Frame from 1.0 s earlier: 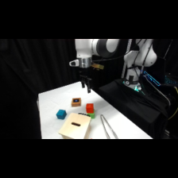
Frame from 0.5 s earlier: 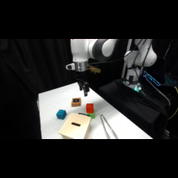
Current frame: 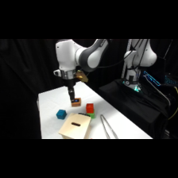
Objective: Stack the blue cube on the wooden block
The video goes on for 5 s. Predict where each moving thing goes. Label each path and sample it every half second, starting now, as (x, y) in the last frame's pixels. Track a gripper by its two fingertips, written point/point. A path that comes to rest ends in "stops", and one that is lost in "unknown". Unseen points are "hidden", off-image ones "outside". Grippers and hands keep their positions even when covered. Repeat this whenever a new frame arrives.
blue cube: (61, 114) (61, 114) (61, 114) (61, 114) (61, 114) (61, 114) (61, 115) (60, 112) (61, 106) (66, 98) (72, 94)
gripper: (71, 95)/(73, 102) (61, 98)/(60, 107) (59, 102)/(56, 111) (61, 105)/(57, 114) (62, 107)/(57, 116) (63, 109)/(59, 118) (62, 112)/(59, 117) (61, 110)/(59, 115) (61, 104)/(58, 109) (67, 96)/(64, 100) (73, 91)/(71, 94)

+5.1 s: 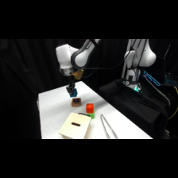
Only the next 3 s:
blue cube: (73, 93) (75, 96) (77, 98) stops
gripper: (74, 91)/(72, 95) (77, 95)/(76, 99) (77, 97)/(76, 100) (77, 97)/(76, 101) (77, 95)/(75, 101) (75, 91)/(73, 97) (75, 86)/(74, 91)

